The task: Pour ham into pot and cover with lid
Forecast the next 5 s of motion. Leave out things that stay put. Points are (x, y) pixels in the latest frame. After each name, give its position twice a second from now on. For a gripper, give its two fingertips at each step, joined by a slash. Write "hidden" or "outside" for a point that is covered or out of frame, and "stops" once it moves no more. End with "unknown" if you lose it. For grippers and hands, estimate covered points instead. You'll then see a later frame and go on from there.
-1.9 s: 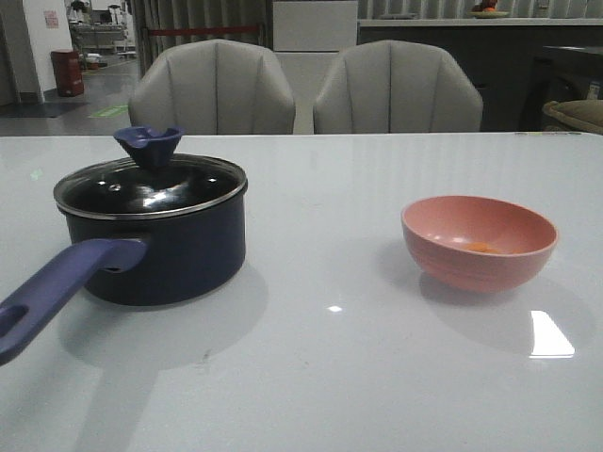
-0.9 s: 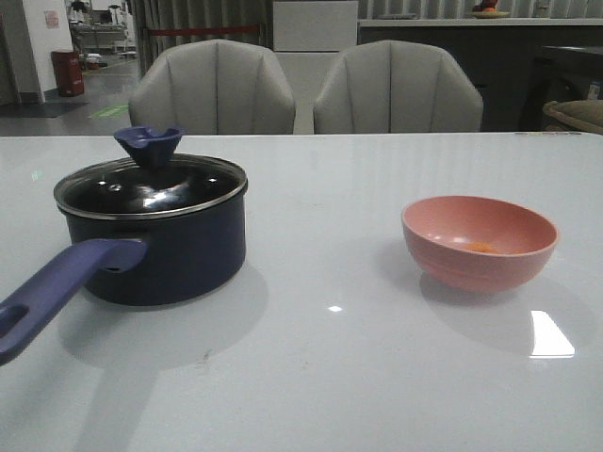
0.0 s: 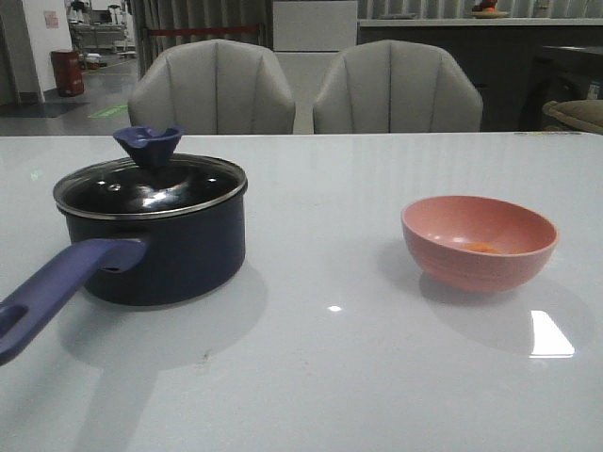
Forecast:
glass pot lid with blue knob: (151, 182) (151, 182) (151, 182) (151, 182) (151, 182) (151, 182) (151, 182) (151, 182) (152, 165) (82, 112) (51, 147)
left gripper: outside outside outside outside (16, 54)/(109, 52) (100, 106)/(186, 110) (108, 140)/(191, 145) (115, 151)/(192, 155) (112, 135)/(190, 139) (38, 80)/(118, 82) outside

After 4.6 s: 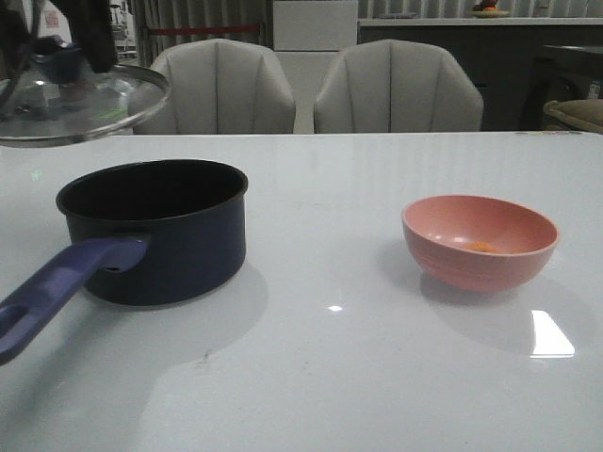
glass pot lid with blue knob: (68, 102) (48, 157) (28, 212) (8, 267) stops

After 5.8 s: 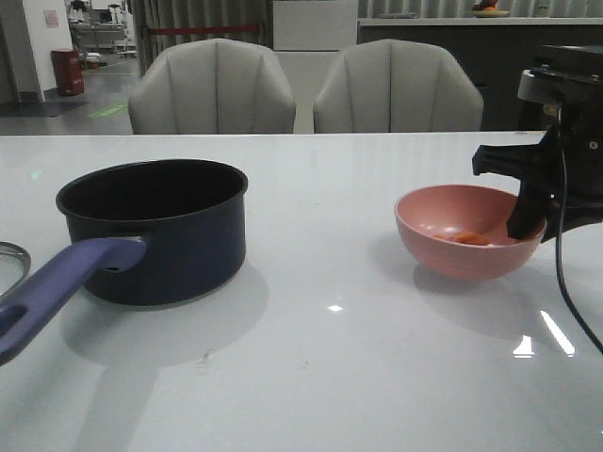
pink bowl: (470, 231) (352, 137) (190, 80) (151, 71) (149, 92) (144, 85) (132, 76) (169, 70) (278, 86) (415, 144) (462, 217)
orange ham slices: (466, 243) (352, 151) (192, 101) (158, 111) (164, 147) (154, 166) hidden hidden hidden hidden hidden
right gripper: (514, 235)/(537, 242) (398, 137)/(421, 141) (241, 76)/(263, 80) (184, 71)/(208, 77) (158, 116)/(182, 117) (159, 135)/(180, 127) (145, 122)/(170, 119) (205, 80)/(231, 79) (321, 76)/(348, 76) (453, 140)/(479, 141) (501, 215)/(527, 217)

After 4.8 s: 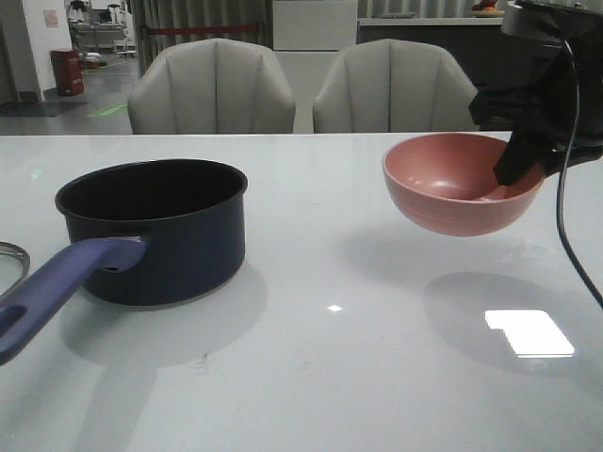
pink bowl: (464, 183) (461, 236) (461, 242) stops
right gripper: (501, 182)/(528, 184) (498, 220)/(533, 220) (494, 202)/(543, 202) outside outside outside outside outside outside outside outside

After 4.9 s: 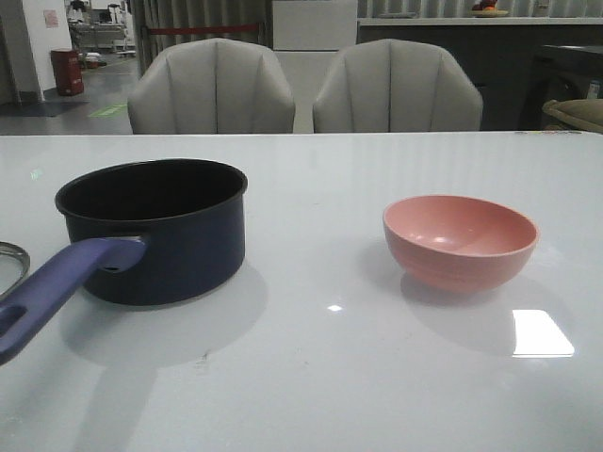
glass pot lid with blue knob: (8, 267) (8, 265) (8, 222) (66, 199) (124, 176) (143, 169) (148, 180) stops
left gripper: outside outside outside outside (104, 144)/(171, 157) (109, 143)/(177, 154) (115, 156)/(184, 167) (118, 157)/(188, 169) (122, 155)/(192, 168) (122, 141)/(196, 157) outside

